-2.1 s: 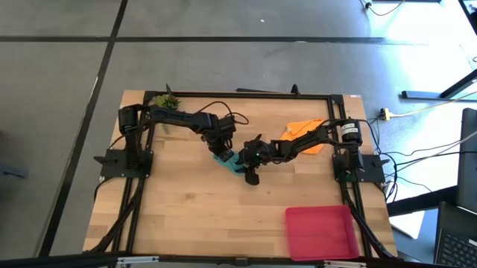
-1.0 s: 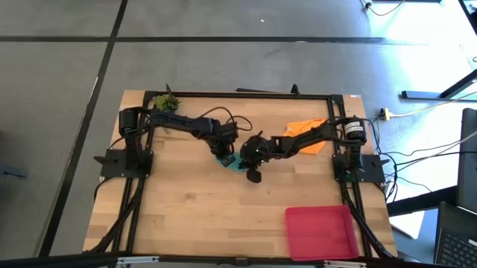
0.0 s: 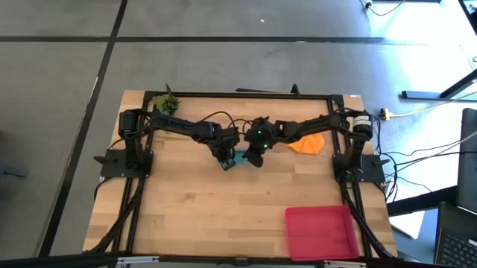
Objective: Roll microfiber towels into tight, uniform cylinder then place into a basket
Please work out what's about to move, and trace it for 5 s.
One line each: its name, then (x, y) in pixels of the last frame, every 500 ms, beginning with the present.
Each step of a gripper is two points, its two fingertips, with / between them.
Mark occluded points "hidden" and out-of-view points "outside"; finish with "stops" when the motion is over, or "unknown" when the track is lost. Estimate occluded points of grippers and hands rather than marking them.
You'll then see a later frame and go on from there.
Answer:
robot's left gripper: (225, 160)/(225, 160) (226, 164)/(226, 164) (227, 169)/(227, 169) (227, 173)/(227, 173) stops
robot's right gripper: (243, 157)/(244, 157) (245, 153)/(245, 153) (244, 152)/(244, 152) (242, 151)/(242, 151) (238, 151)/(239, 150) (238, 148)/(239, 146) (251, 171)/(249, 166) (246, 173)/(244, 167) (243, 169)/(240, 164) (242, 162)/(240, 156) (240, 164)/(238, 158)

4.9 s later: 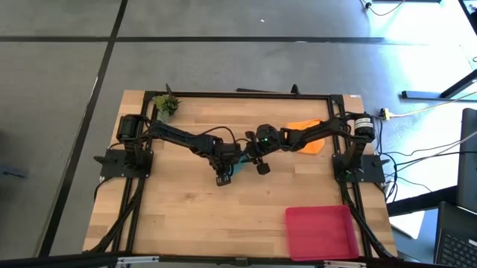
robot's left gripper: (226, 173)/(226, 173) (226, 173)/(226, 173) (226, 173)/(226, 173) (226, 173)/(226, 174) (226, 173)/(226, 174) (226, 173)/(226, 173) (226, 173)/(226, 173) (226, 173)/(226, 173) (223, 168)/(223, 168) (224, 166)/(224, 167) (223, 164)/(225, 168)

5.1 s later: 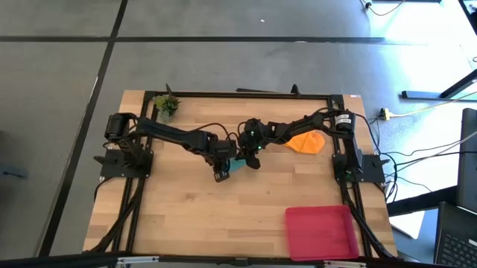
robot's right gripper: (237, 159)/(237, 158) (237, 159)/(237, 158) (237, 159)/(237, 158) (237, 160)/(237, 158) (237, 160)/(237, 159) (238, 158)/(238, 156) (245, 145)/(245, 144) (257, 137)/(257, 135) (263, 151)/(263, 149) (264, 157)/(263, 155) (263, 159)/(263, 157)

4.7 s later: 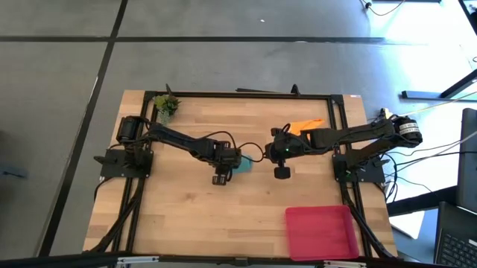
robot's left gripper: (228, 165)/(228, 170) (235, 164)/(234, 168) (238, 161)/(237, 166) stops
robot's right gripper: (264, 157)/(263, 155) (262, 163)/(262, 161) (262, 169)/(262, 167) (262, 169)/(262, 167) (262, 171)/(262, 169) (263, 172)/(263, 170) (263, 172)/(262, 170) (261, 174)/(260, 172) (260, 176)/(258, 161) (255, 174)/(253, 155) (252, 172)/(251, 154)

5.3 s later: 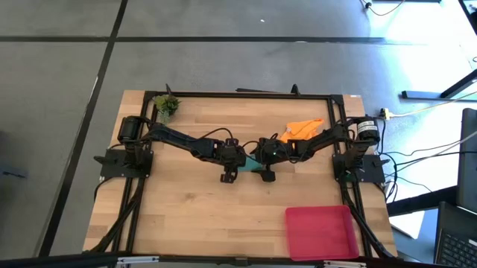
teal microfiber towel: (250, 163) (250, 163) (250, 163) (249, 163) (248, 163) (248, 163) (247, 163) (246, 162) (251, 161) (267, 165) (284, 183)
robot's left gripper: (240, 161)/(239, 165) (240, 161)/(239, 165) (240, 161)/(239, 165) (240, 161)/(239, 165) (241, 161)/(240, 165) (241, 161)/(240, 165) (241, 160)/(240, 166) (240, 154)/(239, 161) (232, 160)/(232, 168) (227, 173)/(228, 180) (227, 174)/(228, 181)
robot's right gripper: (252, 172)/(250, 154) (252, 172)/(250, 155) (252, 171)/(251, 158) (252, 168)/(251, 161) (251, 166)/(251, 162) (251, 165)/(251, 162) (251, 166)/(251, 163) (251, 166)/(251, 164) (257, 159)/(257, 158) (279, 170)/(279, 168) (297, 187)/(297, 186)

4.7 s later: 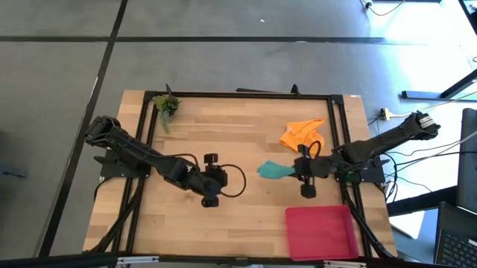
teal microfiber towel: (274, 170) (289, 189) (306, 213) (304, 227) (303, 238) (306, 239) (306, 240) (306, 243) stops
robot's left gripper: (227, 175)/(227, 183) (227, 174)/(228, 182) (228, 173)/(229, 181) (230, 174)/(231, 182) (230, 175)/(231, 183) (231, 184)/(231, 192) stops
robot's right gripper: (285, 175)/(285, 173) (301, 194)/(300, 192) (316, 215)/(316, 213) (315, 231)/(314, 229) (313, 245)/(312, 243) (317, 246)/(317, 244) (318, 244)/(318, 242) (315, 248)/(314, 246) (318, 252)/(317, 250) (316, 253)/(314, 246) (317, 256)/(314, 244)

